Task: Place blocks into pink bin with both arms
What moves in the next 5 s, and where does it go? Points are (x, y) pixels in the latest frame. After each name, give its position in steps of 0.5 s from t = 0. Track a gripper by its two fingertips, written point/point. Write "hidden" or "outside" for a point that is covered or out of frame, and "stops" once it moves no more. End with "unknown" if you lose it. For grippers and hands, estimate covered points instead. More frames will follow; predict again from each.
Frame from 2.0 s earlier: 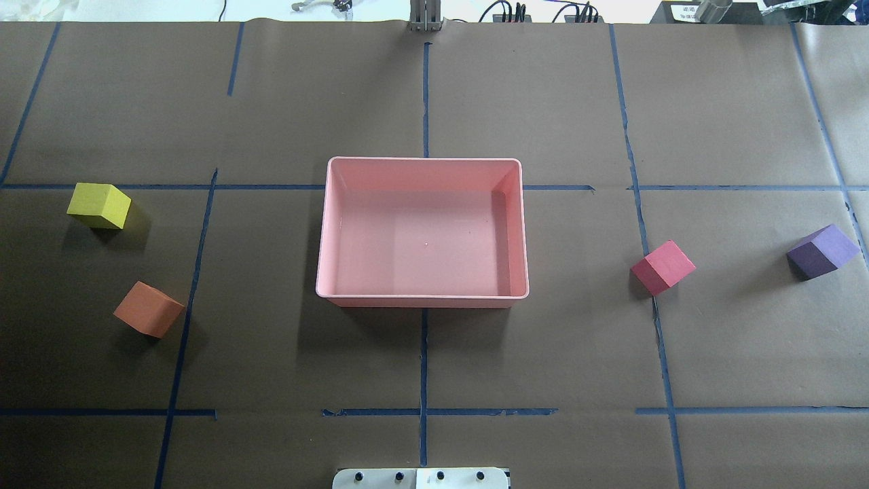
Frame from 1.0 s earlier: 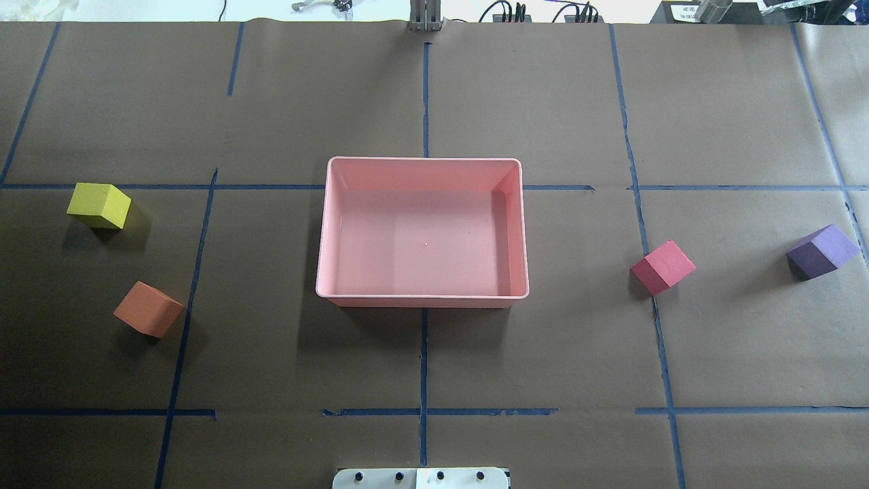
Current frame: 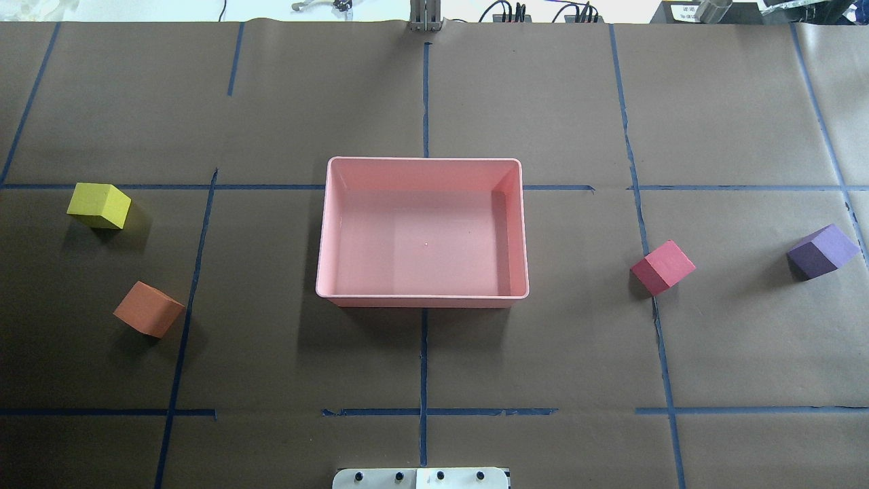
purple block: (823, 251) (823, 251) (822, 252) (821, 252) (820, 253) (800, 242) (768, 225) (655, 225) (537, 237) (480, 242) (453, 243)
robot's left gripper: outside outside outside outside outside outside outside outside (63, 222)/(104, 236) (124, 241)/(166, 257) (128, 268)/(171, 287)
robot's right gripper: outside (843, 263)/outside (820, 261)/(857, 239) (802, 260)/(838, 236) (801, 260)/(834, 239) (793, 251)/(815, 237) (727, 223)/(752, 208) (586, 229)/(616, 220) (485, 234)/(519, 234) (462, 236)/(499, 239) (443, 223)/(499, 229)

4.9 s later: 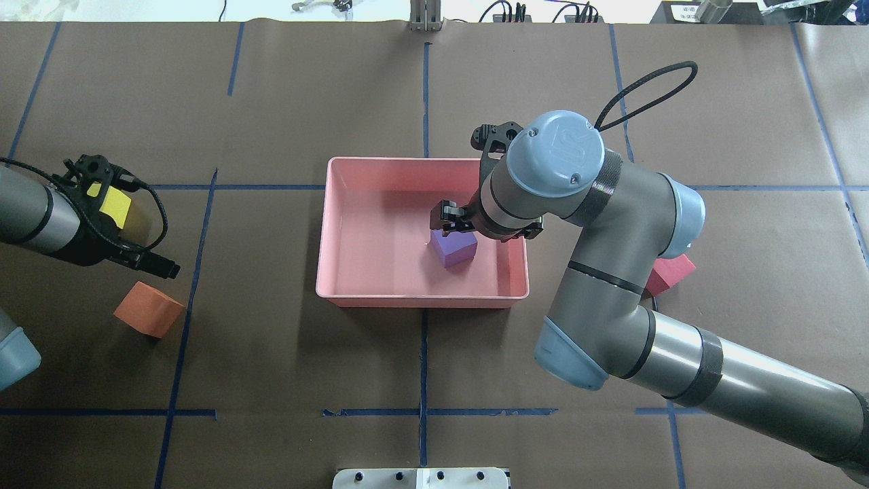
orange block: (149, 310) (149, 310) (153, 311) (157, 312) (235, 282) (341, 253) (389, 240) (393, 241) (395, 249) stops
robot's left gripper: (131, 260)/(174, 279) (125, 283)/(169, 304) (133, 299)/(175, 320) (147, 302)/(175, 316) (214, 279)/(242, 286) (334, 249)/(365, 246) (377, 231)/(408, 226) (377, 239)/(407, 234) (373, 243)/(413, 238) (365, 236)/(419, 228) (319, 217)/(374, 209)
robot's right gripper: (443, 228)/(498, 233) (472, 213)/(531, 221) (535, 205)/(594, 212) (610, 222)/(667, 217) (644, 232)/(698, 221) (652, 240)/(702, 222) (655, 251)/(699, 224) (646, 266)/(687, 237) (648, 275)/(685, 244) (646, 279)/(683, 249) (647, 277)/(671, 257)

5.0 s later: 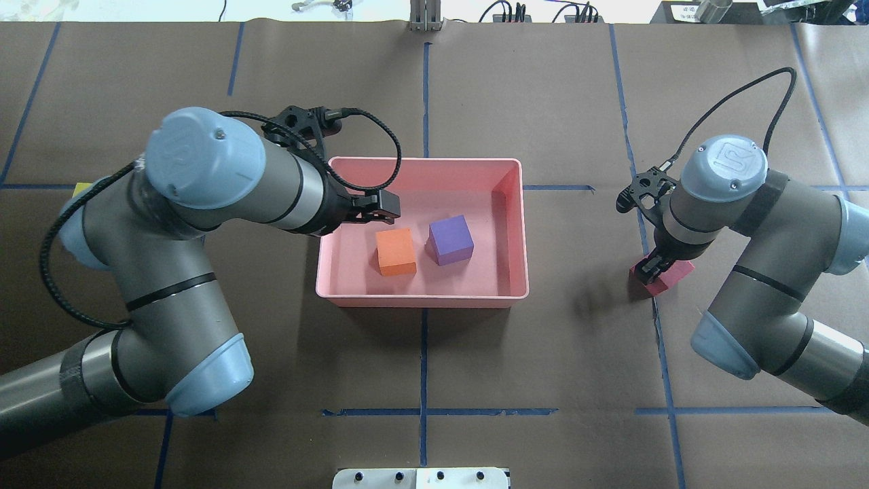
red block: (663, 268) (656, 255) (551, 207) (484, 251) (475, 261) (456, 271) stops
yellow block: (99, 205) (99, 205) (99, 205) (99, 205) (99, 205) (99, 205) (101, 205) (109, 206) (117, 203) (237, 175) (342, 185)
robot's left gripper: (315, 214)/(371, 206) (210, 181)/(266, 183) (101, 163)/(155, 179) (52, 166)/(104, 184) (42, 168)/(91, 185) (42, 181)/(93, 190) (59, 187)/(107, 191) (80, 208)/(125, 211) (116, 207)/(145, 210) (227, 163)/(255, 156) (359, 199)/(388, 187)
robot's right gripper: (646, 276)/(671, 256) (616, 235)/(646, 221) (516, 208)/(552, 205) (465, 253)/(500, 250) (450, 259)/(505, 252) (472, 243)/(530, 239) (482, 242)/(540, 239) (497, 244)/(555, 240) (528, 249)/(586, 246) (566, 242)/(625, 240) (581, 239)/(640, 238)

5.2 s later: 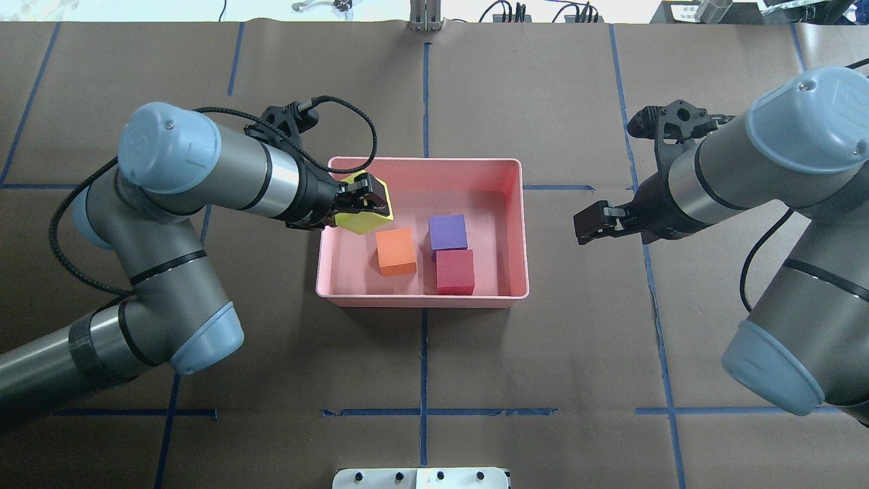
yellow block: (363, 204) (363, 251) (359, 275) stops
robot's left gripper: (358, 218)/(387, 207) (346, 255)/(379, 244) (328, 250)/(375, 234) (227, 226)/(276, 217) (54, 207)/(107, 217) outside outside outside stops
robot's right gripper: (581, 239)/(639, 238) (580, 239)/(639, 238) (590, 235)/(648, 235) (687, 219)/(744, 215) (823, 218)/outside outside outside outside stops

